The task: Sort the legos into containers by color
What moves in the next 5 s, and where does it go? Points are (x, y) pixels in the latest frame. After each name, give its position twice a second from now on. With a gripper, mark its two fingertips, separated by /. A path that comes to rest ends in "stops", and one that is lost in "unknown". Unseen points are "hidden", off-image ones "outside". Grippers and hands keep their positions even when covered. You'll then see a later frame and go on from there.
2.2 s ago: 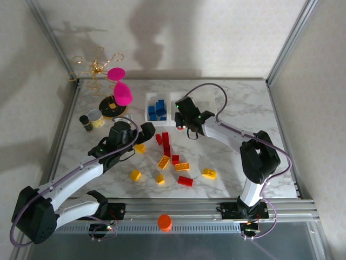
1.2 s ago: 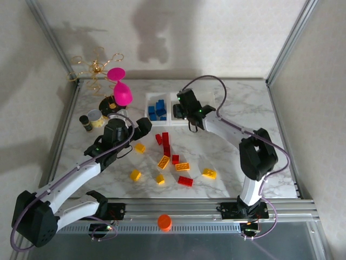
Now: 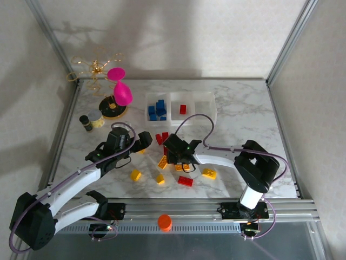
robot's left gripper: (134, 143)/(149, 136) (134, 141)/(150, 135) (136, 135)/(151, 129) (137, 131)/(151, 124) (136, 128)/(150, 121) (134, 128)/(149, 121) (129, 140)/(143, 132) (126, 144)/(140, 135) (126, 143)/(140, 135) (128, 139)/(143, 131) (134, 133)/(148, 125)
robot's right gripper: (171, 158)/(180, 158) (175, 156)/(180, 155) (178, 127)/(184, 127) (178, 108)/(183, 108) (174, 100)/(183, 100) (172, 113)/(184, 112) (163, 142)/(176, 140) (161, 150)/(172, 149) (165, 150)/(170, 150) (176, 135)/(181, 135) (180, 107)/(185, 107)

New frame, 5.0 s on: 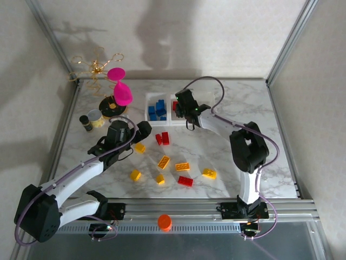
robot's left gripper: (134, 133)/(148, 125) (136, 130)/(150, 122) (136, 130)/(150, 122) (131, 137)/(145, 128) (130, 141)/(143, 132) (130, 141)/(143, 132) (129, 140)/(143, 131) (132, 133)/(146, 124) (137, 129)/(150, 120) (138, 127)/(151, 118) (134, 131)/(148, 123)
robot's right gripper: (180, 108)/(185, 109) (178, 100)/(187, 100) (174, 112)/(185, 112) (163, 140)/(176, 137) (162, 147)/(174, 144) (163, 143)/(170, 141) (168, 143)/(173, 142) (176, 122)/(181, 121) (180, 102)/(184, 102) (178, 102)/(187, 102) (165, 123)/(177, 121)

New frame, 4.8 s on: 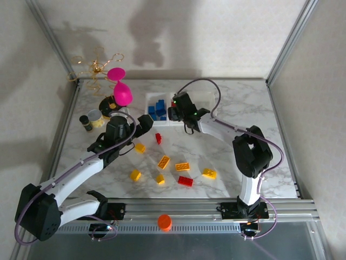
sloped red lego brick: (158, 139) hidden hidden hidden hidden hidden hidden (176, 116) stops
robot's left gripper: (136, 126)/(150, 118) (130, 137)/(144, 128) (126, 140)/(140, 131) (125, 141)/(140, 132) (126, 140)/(140, 131) (134, 134)/(148, 126) (138, 128)/(152, 120) (139, 128)/(153, 120) (142, 129)/(156, 122) (141, 140)/(155, 134) (135, 150)/(150, 143)
robot's right gripper: (172, 112)/(183, 111) (159, 131)/(171, 128) (155, 140)/(165, 137) (156, 137)/(161, 136) (159, 134)/(163, 134) (174, 117)/(178, 117) (178, 102)/(182, 102) (178, 103)/(186, 102) (181, 114)/(193, 113) (181, 144)/(194, 141) (179, 178)/(194, 173)

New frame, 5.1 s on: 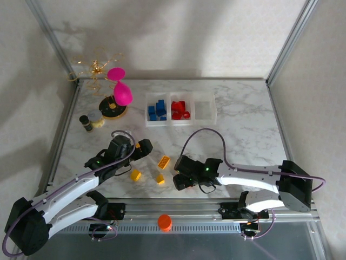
long red lego brick: hidden hidden (185, 181) (185, 181) hidden hidden (186, 111) stops
robot's left gripper: (134, 151)/(149, 144) (132, 150)/(147, 142) (132, 150)/(147, 142) (132, 149)/(147, 142) (135, 136)/(149, 128) (137, 129)/(151, 120) (138, 127)/(152, 119) (137, 130)/(152, 123) (135, 143)/(149, 135) (132, 145)/(146, 137) (131, 145)/(145, 137)
robot's right gripper: (178, 182)/(194, 176) (180, 184)/(194, 178) (182, 180)/(190, 176) (181, 174)/(187, 172) (177, 129)/(183, 129) (179, 104)/(185, 104) (177, 99)/(187, 99) (178, 124)/(192, 122) (182, 158)/(197, 154) (180, 172)/(195, 166) (179, 170)/(193, 163)

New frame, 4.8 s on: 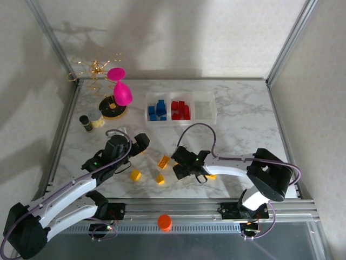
long yellow lego brick: (182, 167) hidden hidden hidden hidden hidden (204, 109) hidden hidden (205, 108) (205, 108)
robot's left gripper: (132, 146)/(146, 137) (131, 145)/(145, 137) (132, 147)/(146, 138) (133, 142)/(147, 132) (143, 130)/(157, 120) (147, 125)/(163, 118) (148, 124)/(164, 118) (150, 122)/(166, 117) (158, 135)/(175, 132) (151, 144)/(167, 140) (151, 146)/(166, 141)
robot's right gripper: (179, 171)/(194, 164) (177, 165)/(189, 159) (180, 164)/(185, 162) (181, 155)/(186, 154) (191, 126)/(196, 126) (205, 109)/(210, 110) (198, 102)/(208, 102) (197, 107)/(208, 108) (200, 141)/(214, 143) (204, 175)/(219, 178) (206, 174)/(222, 178)

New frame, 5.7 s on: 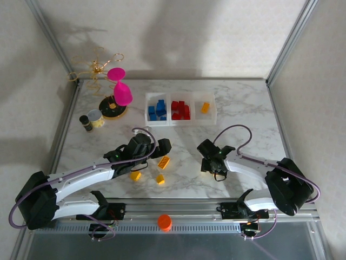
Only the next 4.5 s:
sloped yellow lego brick: (210, 171) (209, 171) (209, 171) hidden (203, 107) (202, 108) hidden (202, 108) stops
robot's left gripper: (152, 147)/(168, 143) (152, 145)/(169, 140) (153, 141)/(169, 136) (148, 131)/(163, 124) (148, 125)/(163, 118) (150, 124)/(164, 117) (147, 125)/(162, 119) (132, 142)/(147, 135) (125, 147)/(140, 139) (121, 148)/(136, 139)
robot's right gripper: (206, 168)/(219, 170) (205, 168)/(212, 169) (205, 159)/(210, 160) (200, 121)/(206, 121) (202, 102)/(207, 102) (200, 101)/(210, 102) (191, 112)/(203, 114) (166, 154)/(181, 154) (160, 164)/(173, 165) (153, 160)/(165, 160)

